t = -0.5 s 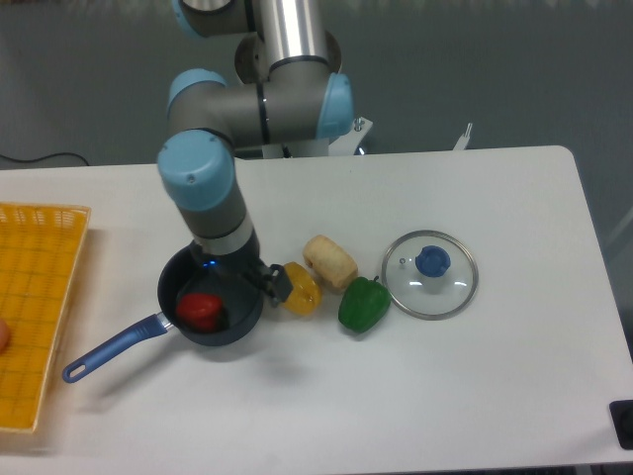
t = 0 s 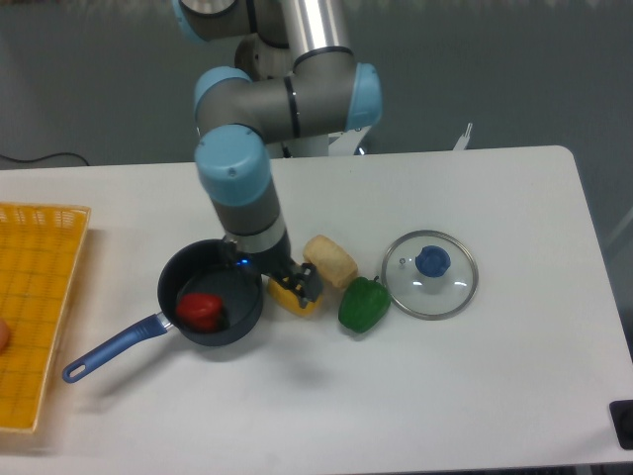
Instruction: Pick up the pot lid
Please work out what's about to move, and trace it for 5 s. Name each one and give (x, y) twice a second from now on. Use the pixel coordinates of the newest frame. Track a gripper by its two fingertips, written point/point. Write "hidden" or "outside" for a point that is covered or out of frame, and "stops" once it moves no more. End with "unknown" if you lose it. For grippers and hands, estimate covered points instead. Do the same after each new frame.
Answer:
gripper: (303, 302)/(253, 281) (378, 287)/(326, 268) (413, 276)/(373, 242) (435, 262)/(402, 223) (452, 254)/(417, 218) (458, 268)/(421, 233) (466, 271)/(429, 237) (466, 278)/(429, 245) (462, 280)/(424, 248) (457, 283)/(418, 252) (455, 282)/(419, 253)

